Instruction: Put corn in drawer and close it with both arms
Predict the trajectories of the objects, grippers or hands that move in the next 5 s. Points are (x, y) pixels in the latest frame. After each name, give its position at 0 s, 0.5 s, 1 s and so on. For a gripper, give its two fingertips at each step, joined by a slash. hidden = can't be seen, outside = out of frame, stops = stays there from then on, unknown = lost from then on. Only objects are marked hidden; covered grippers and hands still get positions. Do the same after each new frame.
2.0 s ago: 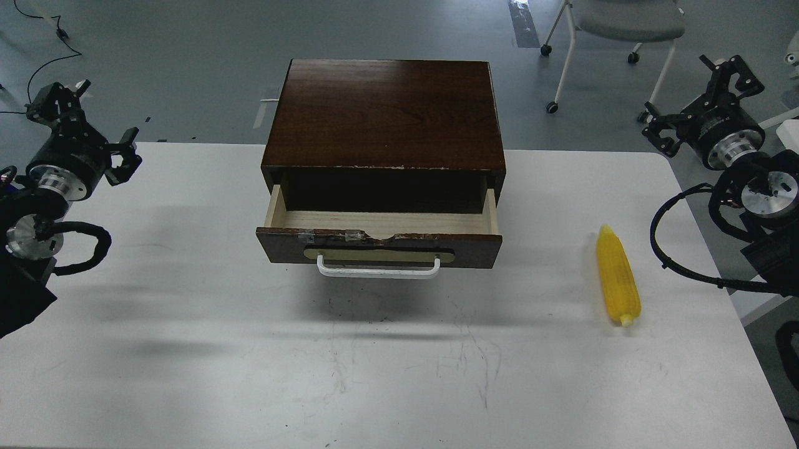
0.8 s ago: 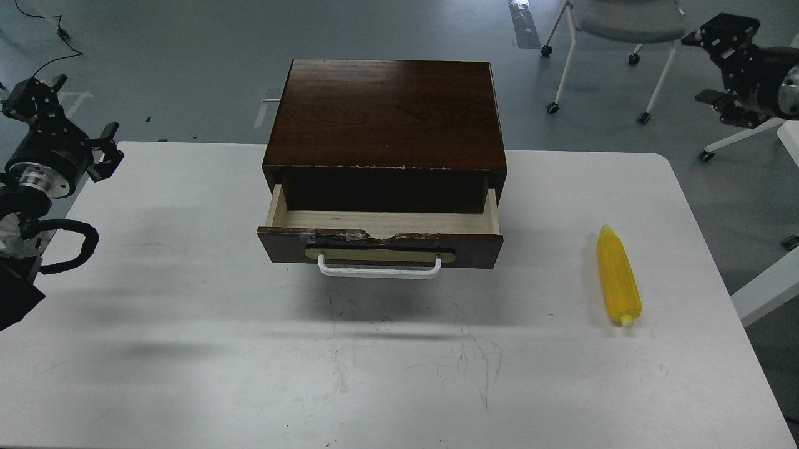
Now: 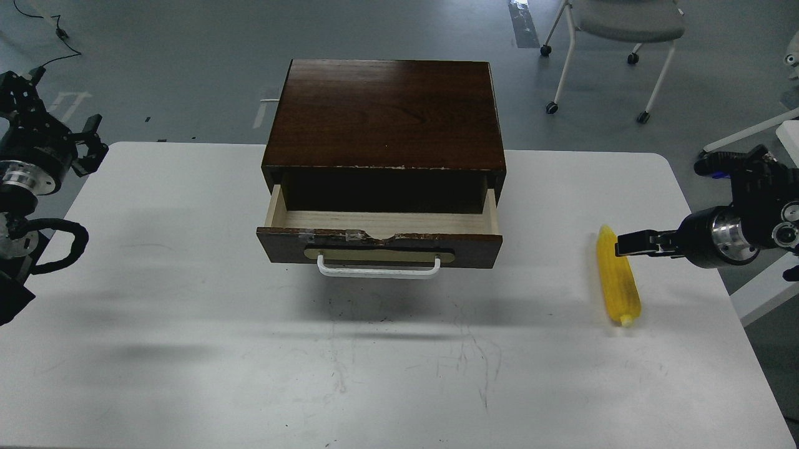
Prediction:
yellow corn cob: (618, 276) (618, 276) (630, 245) (621, 151) (472, 71) (351, 148) (370, 175) (376, 189) (382, 205) stops
robot's left gripper: (26, 69)/(82, 111) (19, 73)/(76, 114) (20, 74)/(77, 116) outside/(39, 87) outside/(54, 92) outside/(58, 88) (79, 34)/(133, 83) (96, 62)/(145, 108) (89, 59)/(140, 105) (62, 6)/(105, 52) outside
robot's right gripper: (618, 251)/(669, 253) (597, 268)/(632, 267) (616, 274)/(624, 274) (635, 134)/(641, 132) (451, 106)/(455, 100) (374, 172)/(375, 165) (395, 190)/(397, 172) (398, 212)/(404, 171) (378, 202)/(395, 139) (474, 40)/(526, 11) outside/(667, 21)

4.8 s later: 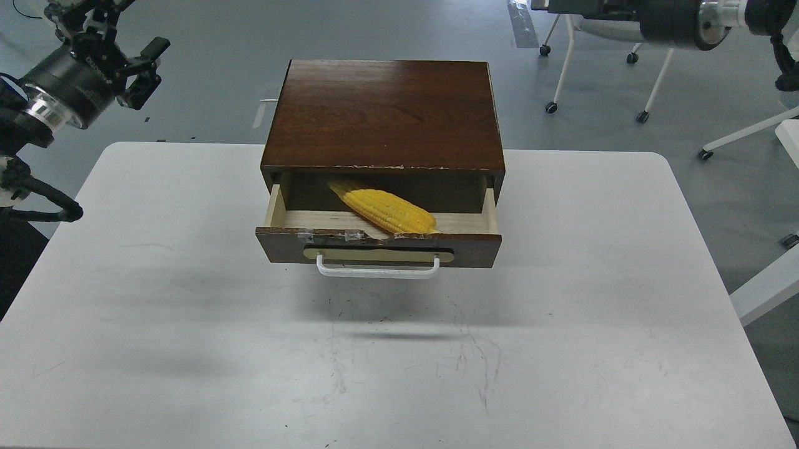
yellow corn cob: (385, 210) (385, 210) (385, 210) (385, 210) (385, 208) (385, 203) (386, 191) hidden hidden hidden hidden
wooden drawer with white handle: (381, 227) (381, 227) (381, 227) (381, 227) (381, 225) (382, 220) (382, 209) (383, 195) stops
robot's left gripper: outside (355, 57)/(355, 57) (405, 229)/(405, 229) (377, 267)/(377, 267) (363, 294)/(363, 294) (351, 277)/(351, 277) (347, 247)/(347, 247) (332, 222)/(332, 222) (323, 218)/(323, 218) (328, 221)/(328, 221) (257, 209)/(231, 177)
robot's right gripper: outside/(606, 4) outside/(715, 21) (791, 30)/(728, 88) (764, 77)/(701, 117) (754, 80)/(692, 120) (750, 81)/(690, 122) (751, 81)/(691, 123) (746, 82)/(687, 124) (750, 81)/(691, 124) (753, 81)/(694, 124) (757, 87)/(698, 128)

